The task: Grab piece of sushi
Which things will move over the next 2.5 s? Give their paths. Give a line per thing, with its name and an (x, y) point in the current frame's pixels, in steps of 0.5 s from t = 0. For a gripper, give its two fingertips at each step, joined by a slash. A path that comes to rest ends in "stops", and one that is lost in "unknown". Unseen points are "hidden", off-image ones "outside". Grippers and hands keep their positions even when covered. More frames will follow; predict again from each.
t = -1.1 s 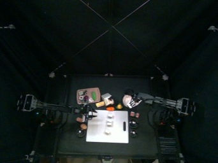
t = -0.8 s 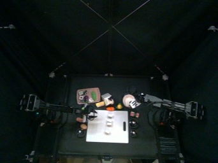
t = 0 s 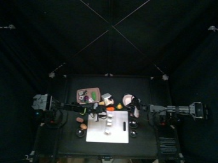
robot's left gripper: (107, 110)/(106, 117) (109, 111)/(108, 117) (109, 110)/(109, 118) (110, 112)/(109, 120) (111, 113)/(111, 120) (112, 113)/(111, 119)
robot's right gripper: (125, 111)/(126, 106) (123, 114)/(124, 109) stops

